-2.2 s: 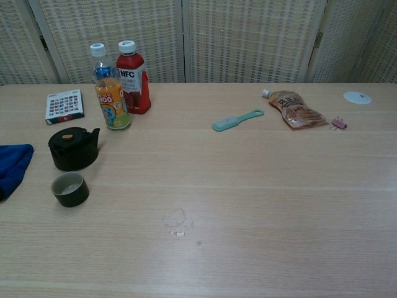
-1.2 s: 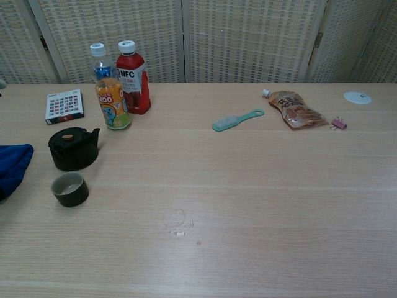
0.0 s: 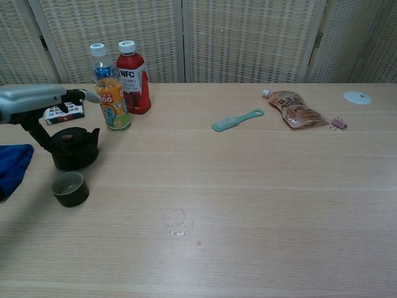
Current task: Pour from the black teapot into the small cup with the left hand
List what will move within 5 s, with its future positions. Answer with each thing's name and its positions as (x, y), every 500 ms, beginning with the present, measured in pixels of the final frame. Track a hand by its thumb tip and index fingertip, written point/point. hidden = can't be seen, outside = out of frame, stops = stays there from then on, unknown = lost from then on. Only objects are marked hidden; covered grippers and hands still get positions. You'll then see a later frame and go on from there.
black teapot: (74, 148) (74, 148) (72, 142) (71, 136) (70, 133) (70, 133) (70, 133) (70, 133) (70, 133) (70, 134) (69, 137)
left robot hand: (72, 153)/(101, 101) (72, 155)/(101, 104) (62, 150)/(87, 102) (43, 142)/(66, 95) (35, 136)/(58, 95) (39, 143)/(63, 112) (42, 151)/(64, 125) (39, 153)/(58, 129) (39, 155)/(57, 131) (41, 159)/(57, 132) (38, 166)/(50, 145)

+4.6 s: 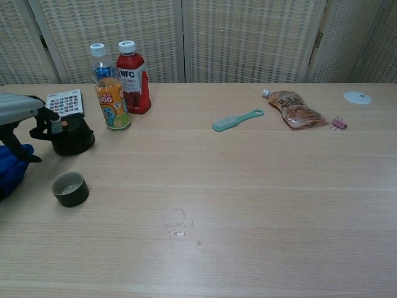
black teapot: (69, 135) (69, 138) (66, 140) (63, 142) (59, 145) (49, 141) (37, 134) (24, 122) (21, 121) (22, 128) (19, 138)
left robot hand: (42, 160)/(56, 133) (37, 167)/(49, 148) (36, 168)/(40, 152) (32, 172)/(30, 157) (51, 163)/(29, 147) (58, 128)/(22, 125) (57, 95)/(12, 102) (42, 90)/(1, 84) (36, 84)/(0, 82) (38, 91)/(0, 88) (36, 104)/(0, 100)

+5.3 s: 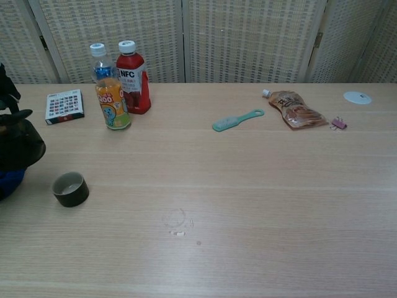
black teapot: (15, 144) (14, 150) (22, 150) (28, 148) (31, 149) (30, 150) (25, 148) (21, 146) (20, 145) (22, 145) (27, 146)
left robot hand: (32, 112)/(0, 108) (34, 124)/(0, 118) (46, 130)/(4, 123) (55, 134)/(13, 124) (60, 139)/(19, 129) (61, 145)/(19, 135) (57, 146)/(15, 137) (53, 147)/(12, 139) (52, 147)/(11, 140) (53, 146)/(12, 138) (58, 139)/(17, 131)

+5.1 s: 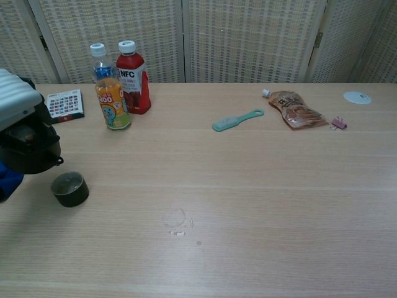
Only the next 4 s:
black teapot: (29, 147) (41, 135) (46, 127) (52, 128) (59, 137) (61, 146) (60, 148) (62, 147) (66, 148)
left robot hand: (60, 138)/(18, 129) (60, 106)/(15, 102) (62, 90)/(20, 87) (66, 81)/(27, 91) (73, 82)/(34, 106) (83, 101)/(43, 119) (85, 110)/(54, 129) (76, 101)/(61, 118) (54, 83)/(53, 94)

